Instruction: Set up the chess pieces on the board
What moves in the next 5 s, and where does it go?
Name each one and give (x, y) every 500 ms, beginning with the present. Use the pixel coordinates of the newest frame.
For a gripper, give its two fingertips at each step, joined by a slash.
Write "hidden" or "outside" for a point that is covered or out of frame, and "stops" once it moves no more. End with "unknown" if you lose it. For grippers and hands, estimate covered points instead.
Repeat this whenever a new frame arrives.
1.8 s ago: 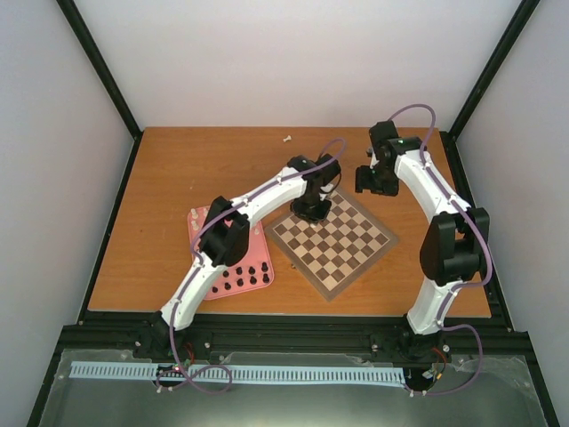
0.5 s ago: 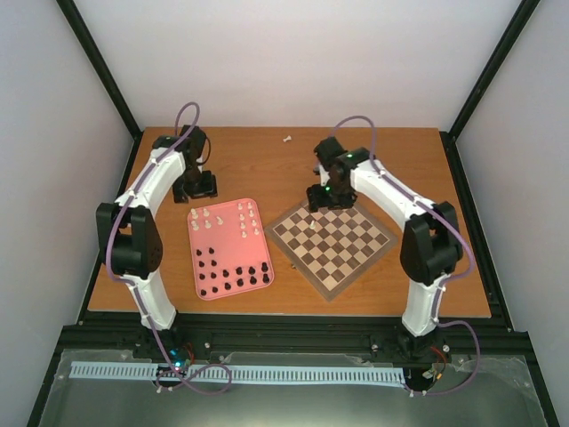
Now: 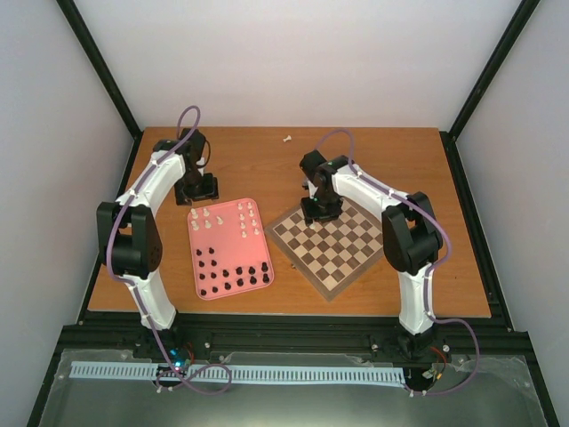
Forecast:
white chess knight: (312, 225) (313, 225) (326, 218) (340, 208) (344, 202) (340, 197) stops
robot's right gripper: (307, 224)/(321, 222) (309, 225)/(315, 224) (316, 223)/(317, 223) (339, 207)/(341, 207) (344, 200)/(345, 200) (340, 195)/(341, 195) (339, 194)/(340, 193) (338, 196)/(340, 195) (335, 196)/(342, 195) (333, 190)/(349, 188) (332, 183)/(349, 181)

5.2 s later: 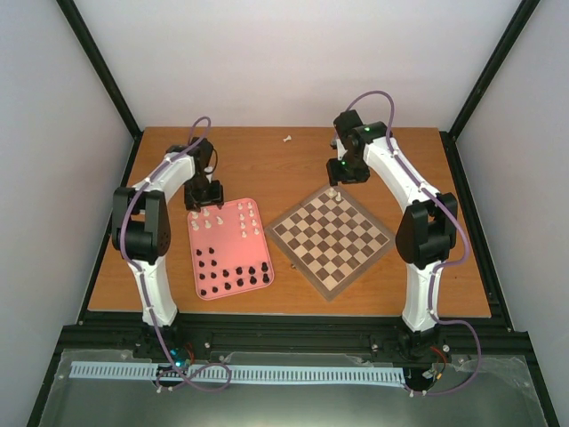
white chess bishop: (206, 212) (208, 211) (211, 211) (213, 210) (234, 204) (301, 208) (314, 221) (318, 223) stops
robot's left gripper: (201, 211)/(220, 208) (204, 211)/(221, 209) (208, 210)/(218, 208) (211, 211)/(214, 210) (228, 194)/(230, 194) (304, 208)/(306, 209) (317, 222)/(322, 223) (310, 220)/(327, 226) (248, 177)/(275, 180) (177, 196)/(202, 190) (179, 199)/(203, 193)
robot's right gripper: (332, 184)/(349, 182) (332, 187)/(349, 185) (332, 187)/(349, 185) (332, 188)/(349, 186) (332, 189)/(349, 188) (362, 194)/(381, 196) (364, 203)/(383, 205) (363, 203)/(382, 206) (350, 202)/(372, 204) (307, 222)/(325, 219) (313, 221)/(324, 220)

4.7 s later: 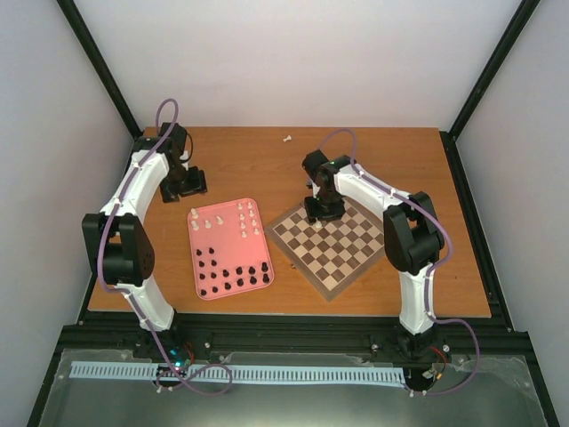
white chess bishop: (318, 223) (318, 223) (319, 223) (330, 216) (350, 204) (348, 202) stops
robot's right gripper: (311, 223)/(326, 221) (314, 223)/(324, 221) (316, 224)/(321, 223) (325, 219)/(327, 219) (350, 202)/(352, 202) (348, 205)/(350, 204) (347, 203)/(349, 203) (345, 204)/(349, 203) (342, 204)/(348, 204) (340, 204)/(352, 203) (339, 187)/(360, 185)

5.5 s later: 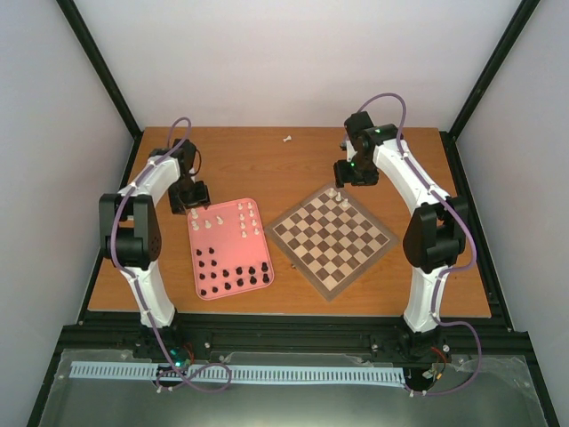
tall white chess piece: (194, 213) (195, 212) (196, 212) (196, 207) (203, 192) (244, 206) (285, 220) (319, 232) stops
robot's left gripper: (185, 213)/(205, 208) (187, 217)/(202, 213) (191, 211)/(198, 209) (193, 211)/(197, 210) (203, 181)/(207, 180) (293, 200)/(298, 201) (318, 224)/(322, 226) (315, 225)/(326, 230) (298, 207)/(318, 216) (199, 187)/(224, 185) (194, 194)/(219, 192)
robot's right gripper: (338, 186)/(358, 184) (338, 186)/(358, 185) (338, 187)/(358, 185) (338, 188)/(358, 186) (339, 187)/(359, 187) (368, 192)/(389, 195) (372, 201)/(394, 205) (371, 205)/(392, 209) (369, 203)/(393, 207) (315, 219)/(337, 215) (309, 231)/(327, 227)

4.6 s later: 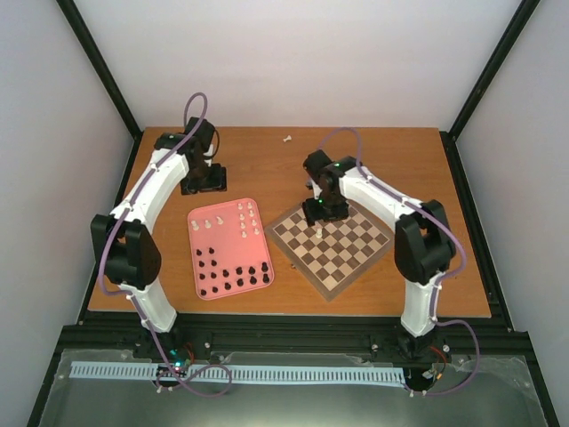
tall white chess piece: (319, 232) (319, 232) (319, 233) (322, 232) (329, 226) (347, 215) (355, 209) stops
robot's right gripper: (309, 225)/(330, 221) (310, 232)/(326, 228) (313, 235)/(326, 232) (317, 235)/(323, 234) (321, 233)/(324, 233) (351, 213)/(355, 213) (356, 210)/(359, 209) stops

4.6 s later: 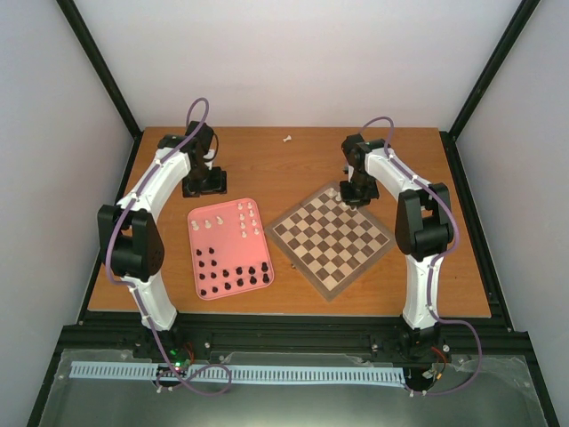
robot's left gripper: (199, 195)/(223, 193) (199, 196)/(223, 194) (199, 196)/(223, 194) (200, 196)/(223, 194) (200, 196)/(224, 194) (198, 196)/(226, 194) (185, 203)/(214, 199) (179, 218)/(196, 212) (187, 223)/(200, 219) (190, 229)/(201, 225) (193, 226)/(200, 224)
robot's right gripper: (353, 208)/(356, 208) (352, 209)/(356, 208) (352, 210)/(355, 210) (351, 211)/(355, 211) (348, 212)/(358, 212) (344, 197)/(369, 196) (315, 180)/(341, 176) (292, 193)/(316, 188) (290, 195)/(315, 190) stops

